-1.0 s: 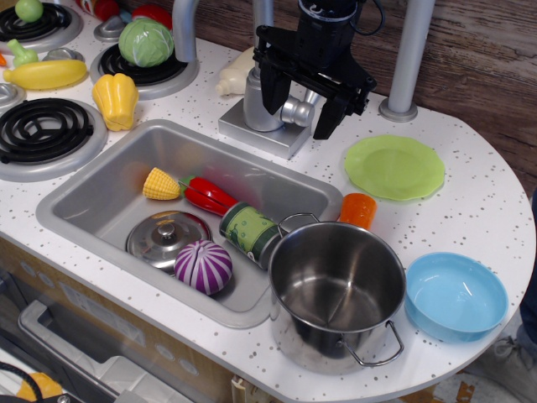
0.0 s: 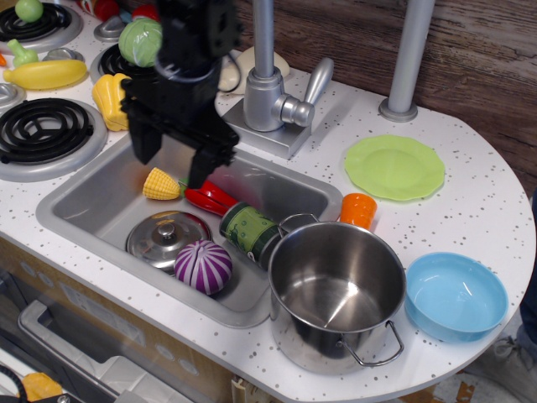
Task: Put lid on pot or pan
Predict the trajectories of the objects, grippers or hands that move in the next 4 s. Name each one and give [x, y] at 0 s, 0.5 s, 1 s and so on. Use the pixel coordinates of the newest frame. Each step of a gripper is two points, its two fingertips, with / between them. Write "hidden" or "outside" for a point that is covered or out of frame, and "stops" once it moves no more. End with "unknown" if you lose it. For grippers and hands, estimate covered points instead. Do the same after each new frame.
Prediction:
steel pot lid: [168, 242] [168, 242] [168, 242] [168, 242] [168, 242] [158, 222] [140, 189] [147, 157] [250, 125]
black robot gripper: [144, 163]/[194, 188] [126, 191]/[171, 214] [130, 218]/[172, 238] [137, 225]/[177, 245] [143, 230]/[181, 249] [138, 214]/[169, 229] [127, 181]/[150, 193] [138, 147]/[158, 158] [238, 112]/[267, 124]

